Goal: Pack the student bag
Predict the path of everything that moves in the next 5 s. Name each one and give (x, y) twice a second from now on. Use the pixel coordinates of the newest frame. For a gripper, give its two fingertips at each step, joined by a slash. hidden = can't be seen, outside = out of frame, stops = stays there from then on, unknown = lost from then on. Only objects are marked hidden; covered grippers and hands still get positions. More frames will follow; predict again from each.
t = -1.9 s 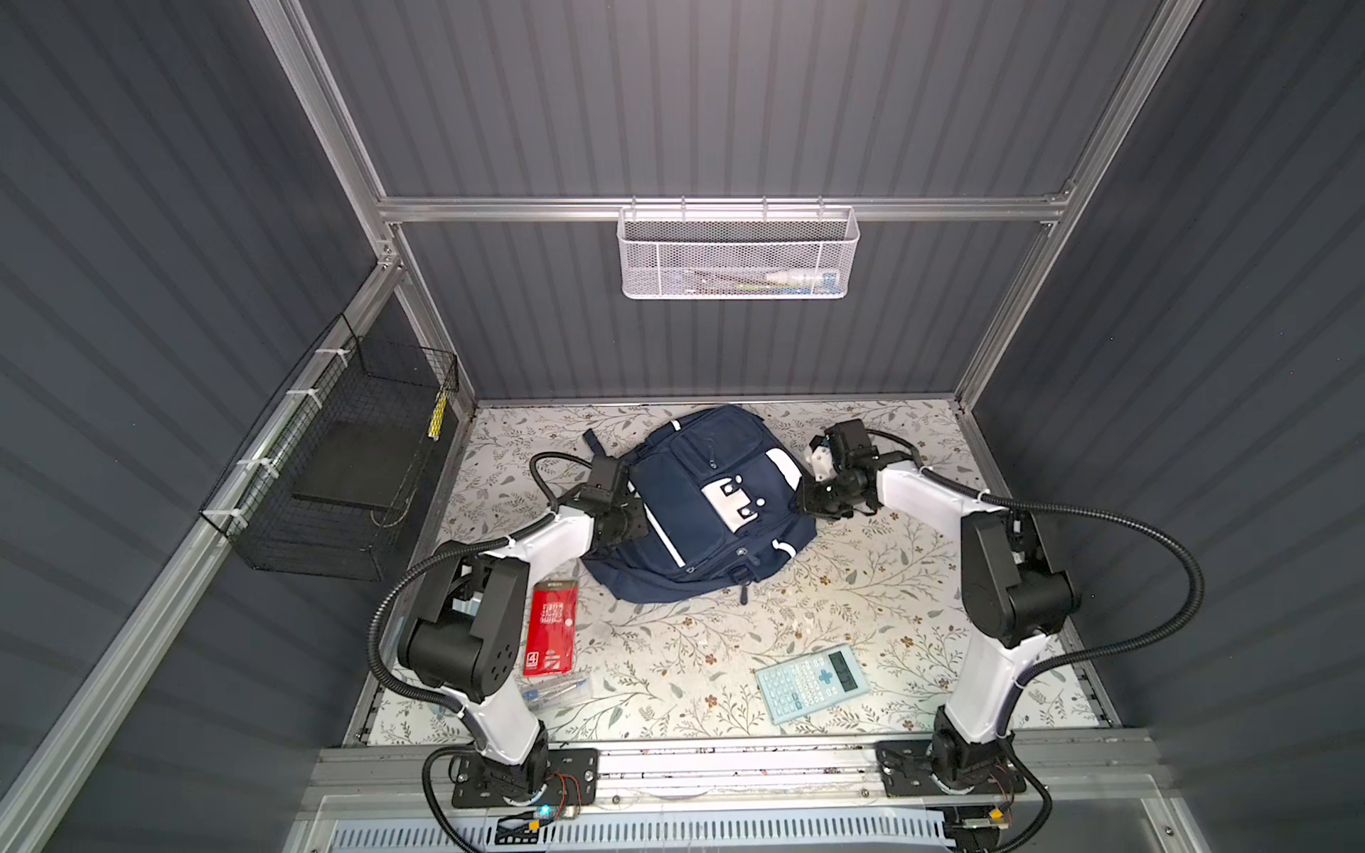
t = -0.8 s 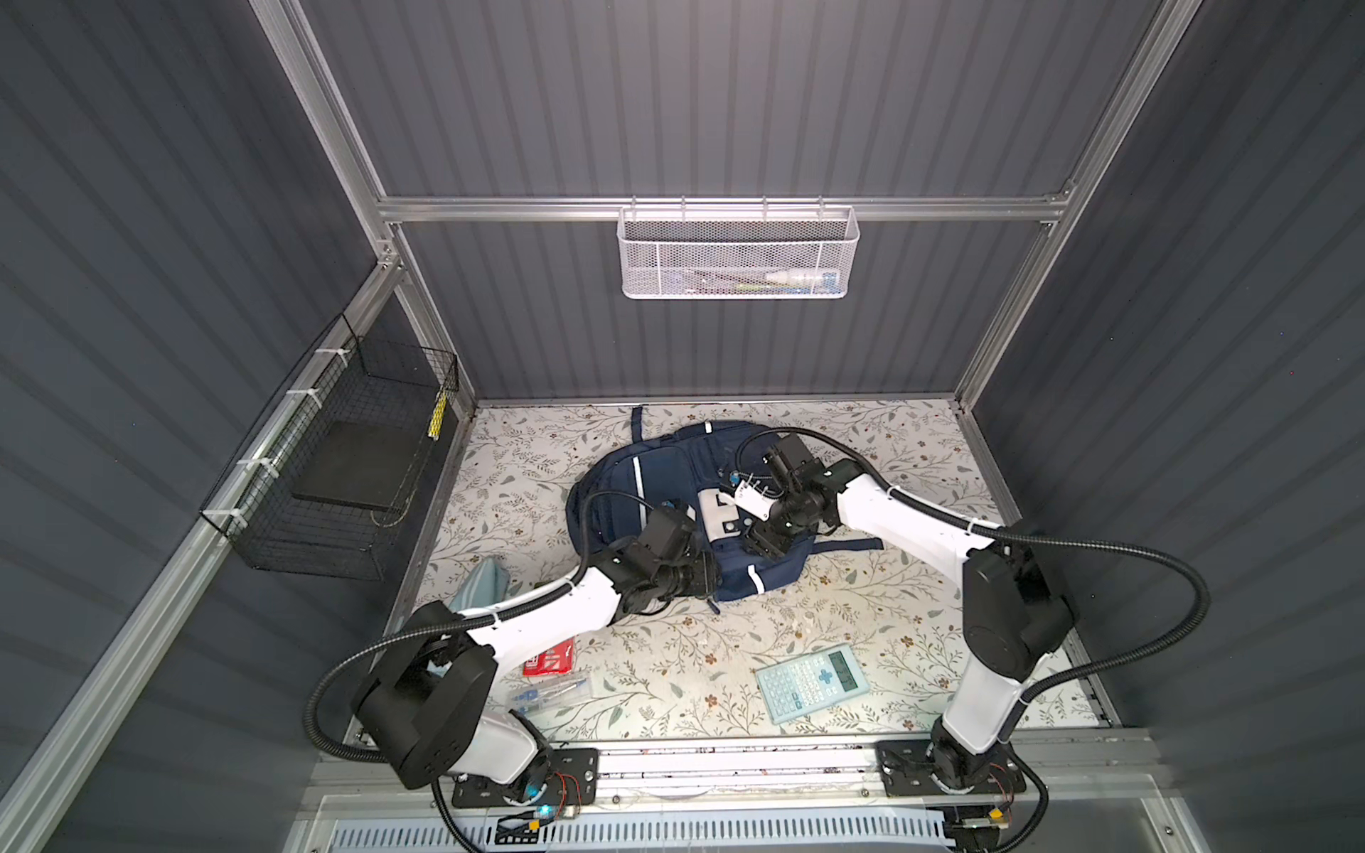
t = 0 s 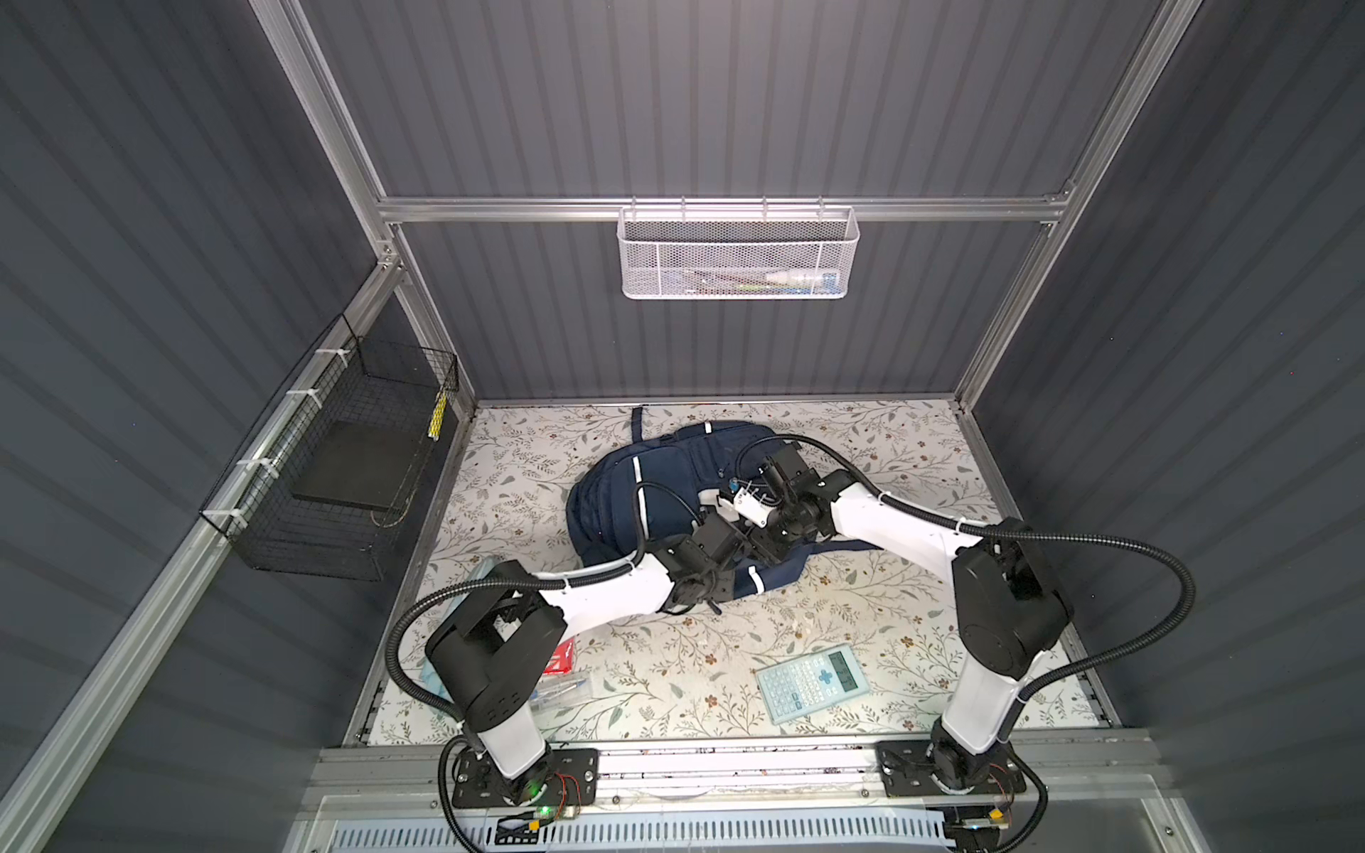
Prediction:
navy blue backpack: (687, 508) (682, 508) (695, 505) (713, 502) (726, 508) (731, 510) (743, 517) (757, 525) stops
robot's left gripper: (712, 576)/(714, 577) (696, 567)/(698, 567) (642, 560)/(644, 560) (645, 551)/(647, 551) (680, 564)/(683, 564) (637, 546)/(639, 546) (660, 526)/(662, 526) (690, 551)/(692, 551) (666, 542)/(668, 541) (659, 527)/(661, 527) (696, 573)/(698, 572)
robot's right gripper: (746, 555)/(762, 530) (732, 567)/(746, 537) (750, 542)/(753, 537) (758, 546)/(776, 519) (699, 563)/(709, 539) (713, 565)/(715, 557) (752, 552)/(771, 524) (698, 554)/(718, 530) (717, 560)/(720, 556) (746, 546)/(751, 539) (720, 584)/(737, 549)

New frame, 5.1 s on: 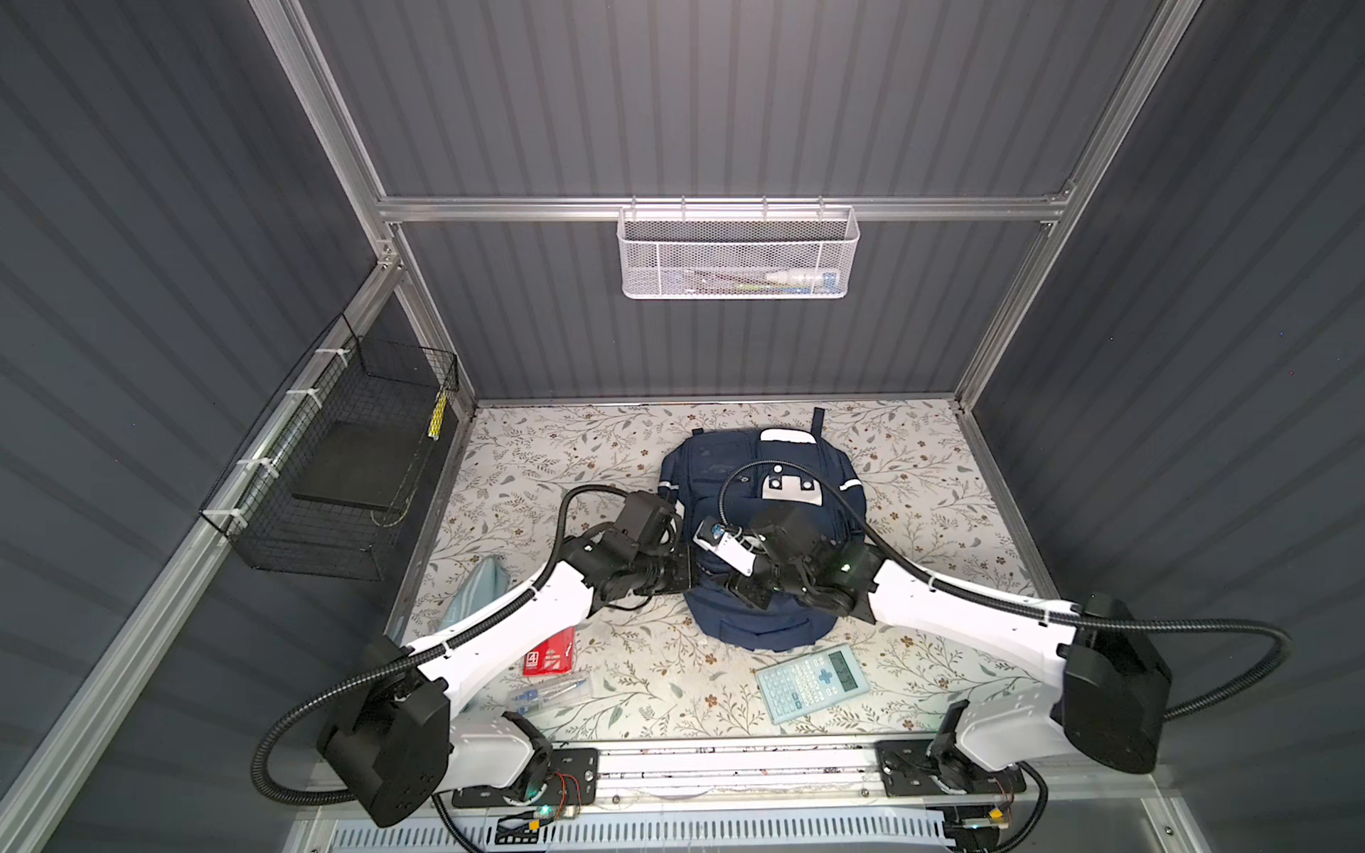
navy blue backpack: (761, 533) (759, 533) (760, 536) (761, 538) (768, 539) (766, 534) (717, 528) (727, 524) stops
robot's left gripper: (696, 573)/(699, 572) (672, 549)/(674, 549) (682, 523)/(683, 522) (694, 564)/(696, 564) (683, 551)/(685, 550) (666, 531)/(668, 531) (668, 574)/(670, 573) (663, 542)/(664, 542) (650, 522)/(655, 522) (577, 516)/(623, 508) (543, 623)/(593, 603)
robot's right gripper: (714, 580)/(730, 548) (712, 560)/(713, 557) (721, 536)/(722, 533) (705, 553)/(709, 544) (719, 569)/(719, 566) (706, 546)/(707, 543) (714, 552)/(714, 550) (729, 558)/(729, 555) (735, 561)/(736, 558) (720, 575)/(739, 543) (640, 618)/(664, 601)

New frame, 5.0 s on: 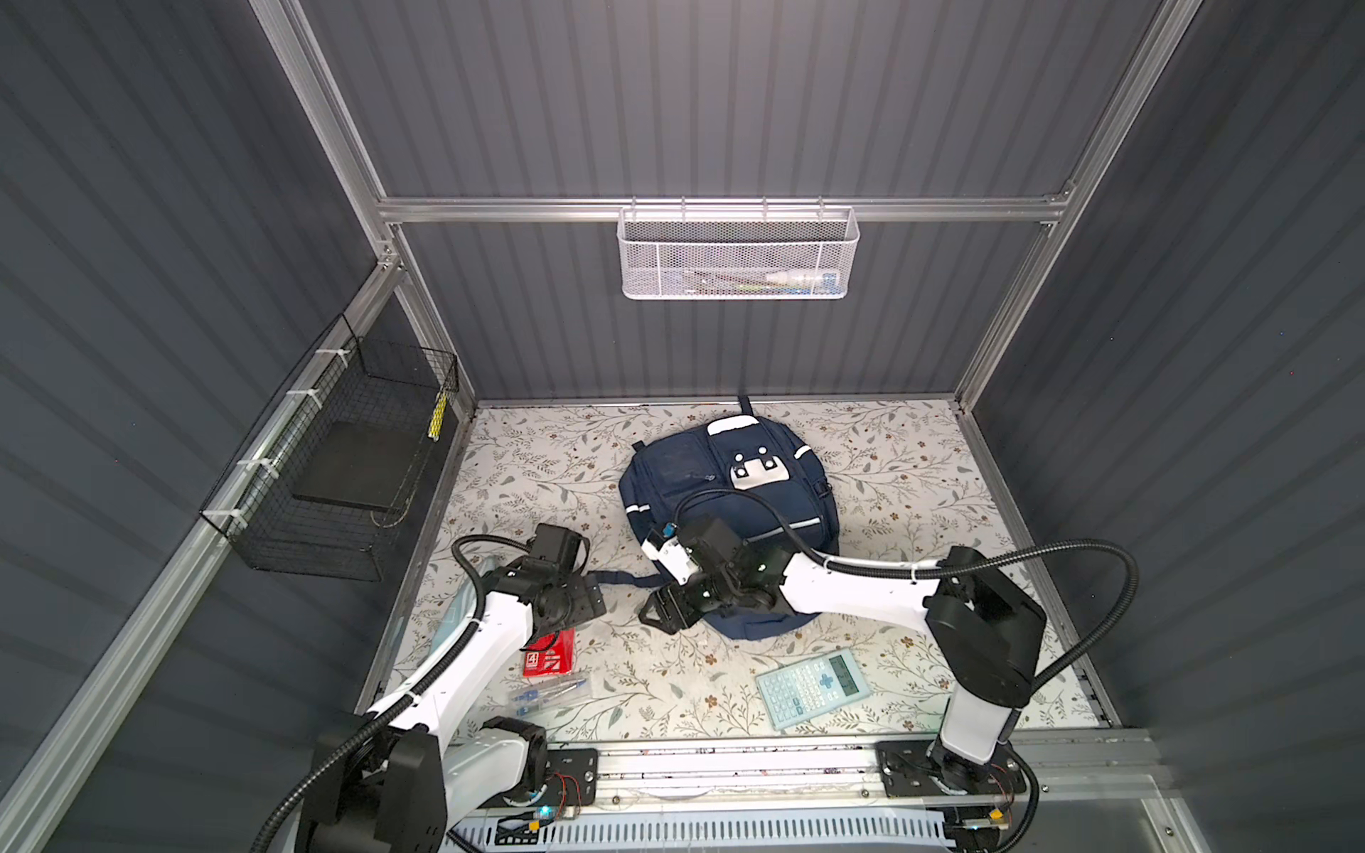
flat red box: (550, 629) (556, 631) (584, 623) (598, 617) (607, 612) (610, 608) (629, 574) (785, 531) (859, 561) hidden hidden
robot's left gripper: (543, 623)/(593, 603) (567, 619)/(604, 601) (585, 613)/(615, 597) (578, 591)/(608, 569) (585, 619)/(604, 602) (590, 618)/(604, 603) (577, 567)/(610, 546) (697, 529)/(739, 544) (754, 531)/(783, 565) (779, 523)/(780, 524) (758, 458)/(760, 459)
robot's right gripper: (640, 618)/(664, 601) (642, 633)/(665, 616) (644, 634)/(667, 617) (630, 623)/(654, 614) (612, 618)/(635, 616) (606, 608)/(615, 608) (627, 575)/(629, 575) (782, 533)/(784, 534) (880, 562)/(883, 563) (856, 576)/(858, 577) (784, 522)/(786, 524)

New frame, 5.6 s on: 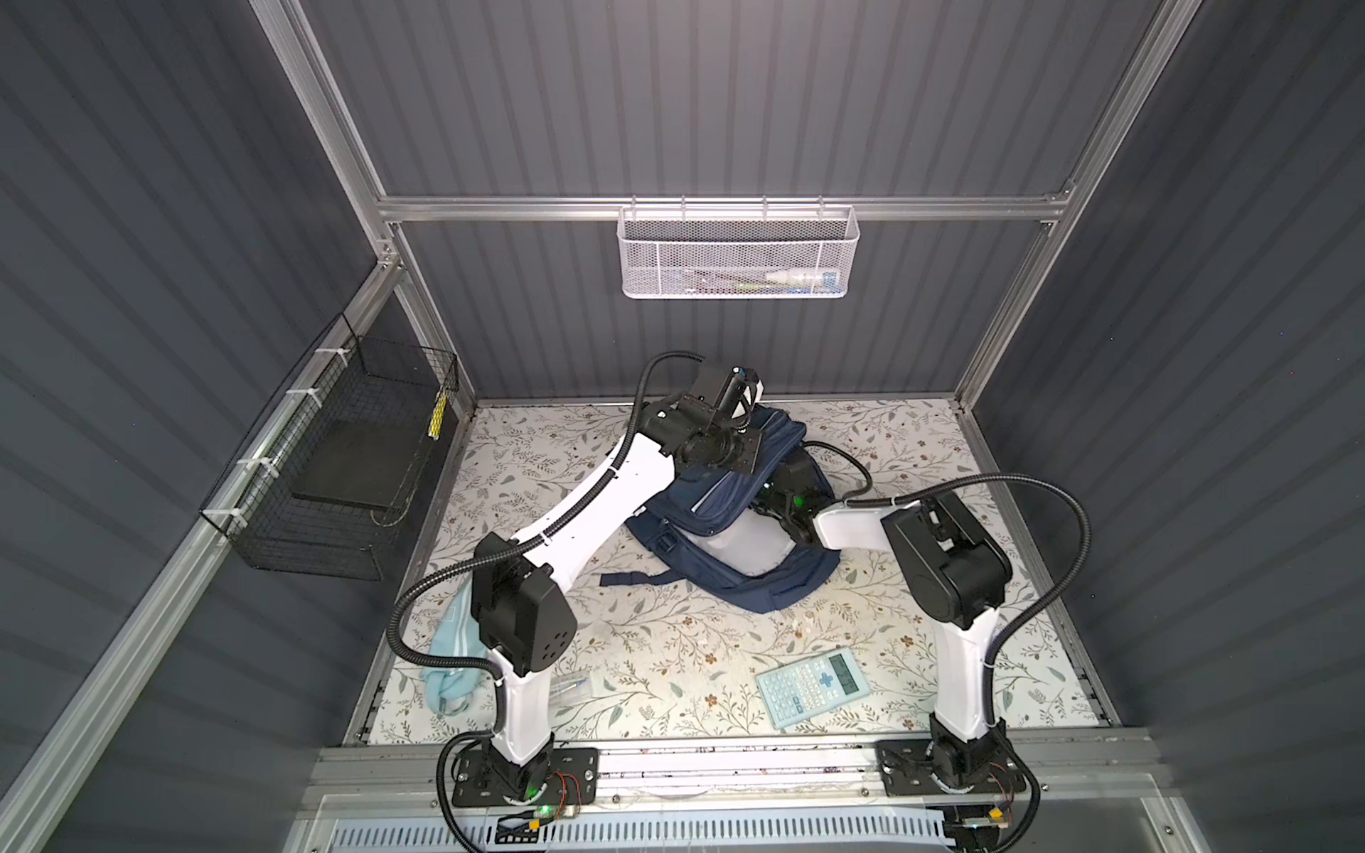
light blue pencil pouch: (463, 633) (463, 633) (463, 633) (465, 633) (478, 631) (506, 617) (546, 593) (565, 580) (582, 580) (653, 545) (799, 516)
robot's left gripper: (754, 453)/(756, 453) (748, 474)/(758, 475) (616, 512)/(671, 506) (473, 605)/(530, 578) (471, 606)/(505, 588) (551, 574)/(560, 569) (585, 544)/(615, 521) (545, 574)/(580, 545) (556, 572)/(589, 546) (571, 523)/(614, 508) (704, 509)/(748, 528)
robot's right gripper: (713, 463)/(724, 476) (772, 514)/(796, 526) (791, 550)/(825, 552) (741, 546)/(769, 537) (733, 551)/(757, 540) (706, 572)/(730, 563) (620, 577)/(646, 572) (581, 564)/(606, 565) (595, 557)/(597, 557) (649, 518)/(650, 518) (837, 483)/(837, 484)

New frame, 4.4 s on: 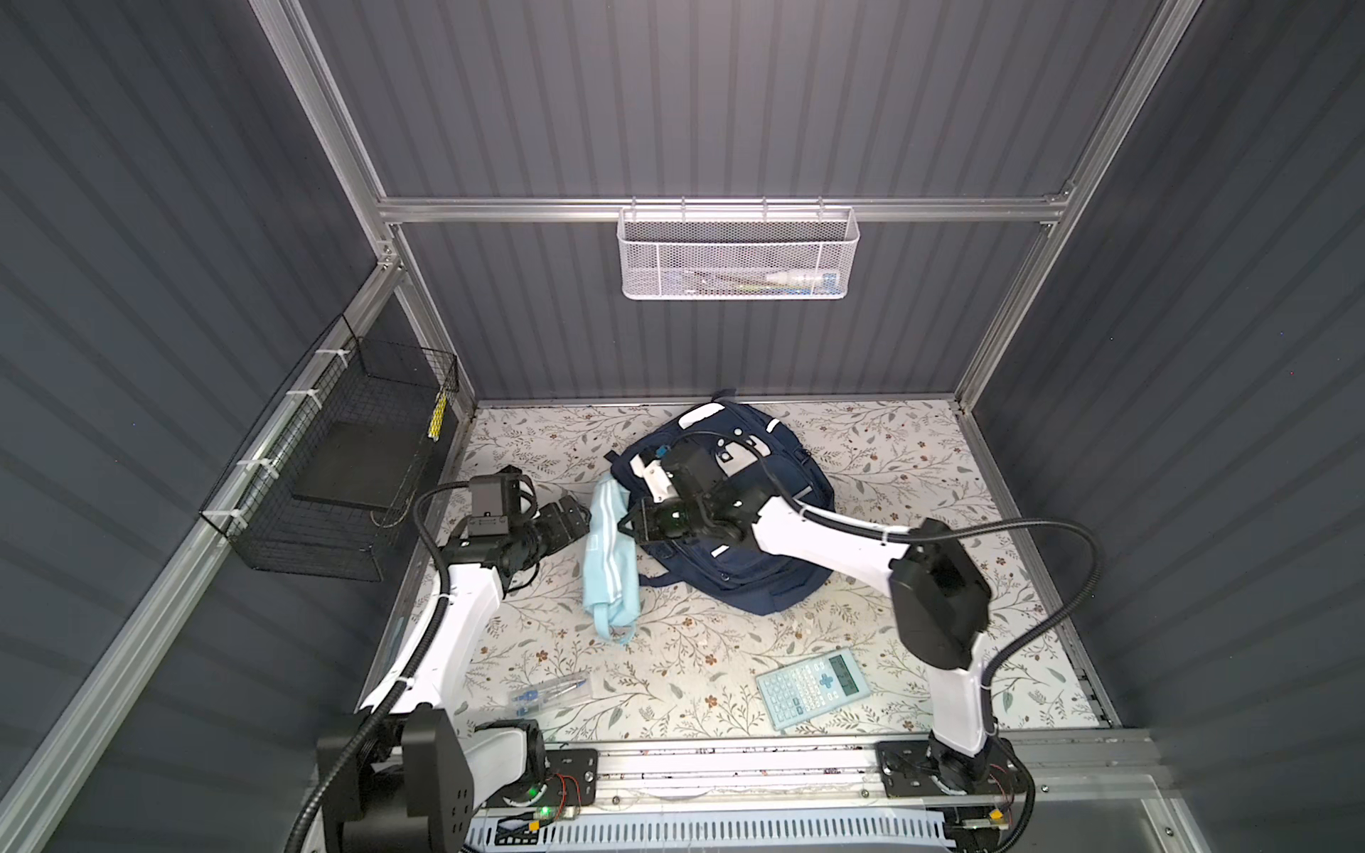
light blue pencil pouch: (610, 557) (770, 514) (879, 520) (869, 532) (793, 513) hidden hidden hidden hidden hidden hidden
robot's left gripper: (551, 537)/(590, 514) (667, 509)/(713, 518) (753, 512)/(792, 543) (771, 519)/(773, 520) (749, 464)/(751, 464) (751, 461)/(753, 461) (747, 464)/(748, 464) (748, 480)/(753, 481) (697, 509)/(747, 510) (569, 544)/(621, 528) (546, 574)/(598, 555)
robot's right gripper: (618, 528)/(618, 528) (787, 490)/(788, 490) (905, 500)/(905, 500) (892, 520)/(893, 521) (820, 496)/(821, 496) (735, 458)/(736, 458) (716, 442)/(723, 453) (788, 489)/(801, 502) (783, 544)/(816, 541) (666, 641)/(682, 594) (582, 714)/(577, 661)

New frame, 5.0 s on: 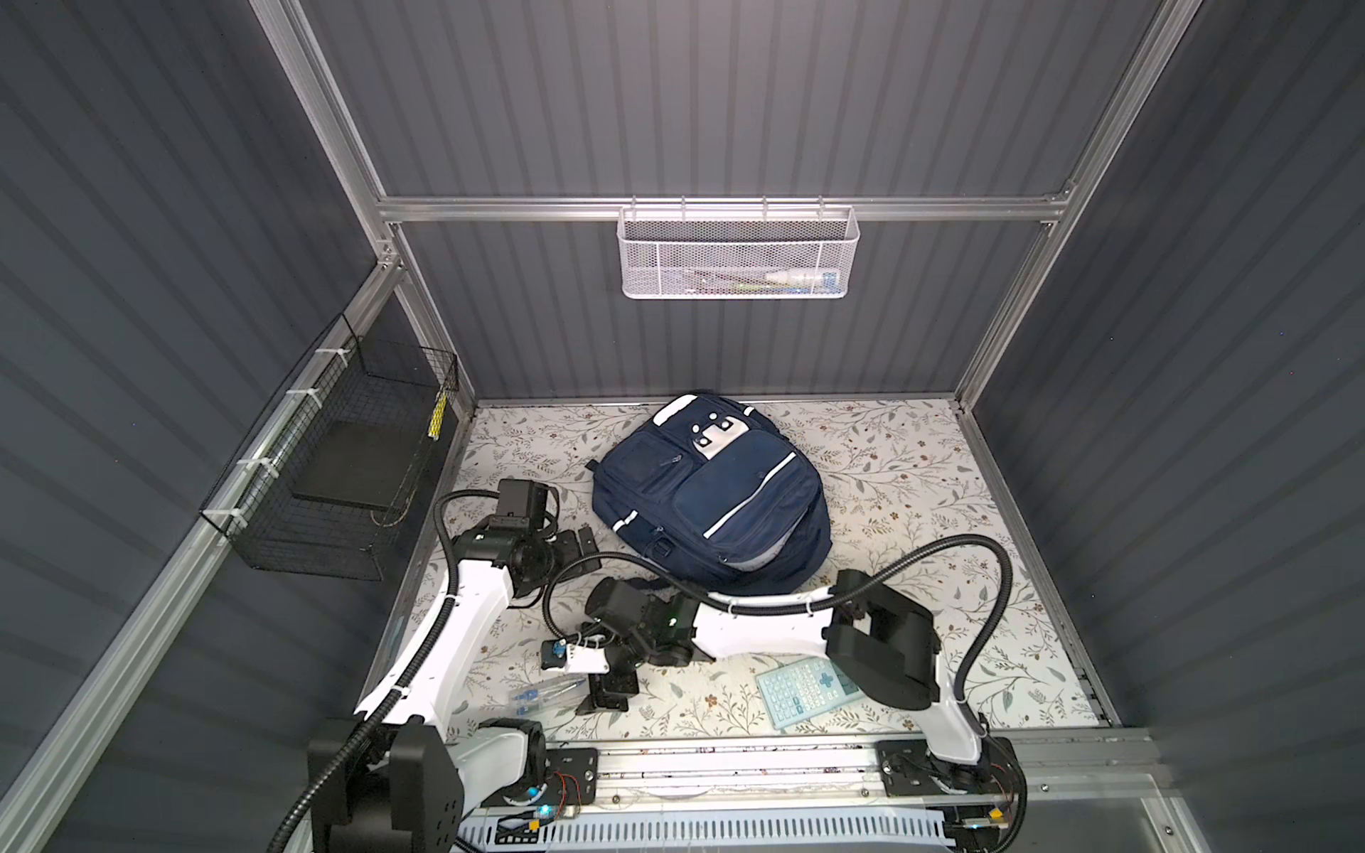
clear plastic pen case: (550, 693) (548, 691) (567, 682) (634, 666) (692, 632) (739, 588) (779, 555) (808, 541) hidden hidden hidden
robot's left gripper: (546, 575)/(597, 556) (545, 573)/(597, 555) (550, 564)/(601, 547) (565, 561)/(613, 543) (571, 561)/(619, 544) (618, 529)/(669, 528) (697, 503)/(745, 525) (749, 511)/(757, 517) (735, 466)/(736, 467) (745, 477)/(746, 477) (744, 517)/(770, 520)
robot's right gripper: (578, 715)/(573, 662) (563, 702)/(559, 662) (591, 690)/(586, 664) (676, 668)/(675, 643) (660, 667)/(661, 640) (713, 608)/(723, 588) (813, 551)/(833, 543) (833, 547)/(855, 545) (765, 528)/(784, 528) (722, 494)/(749, 501) (796, 523)/(830, 530)

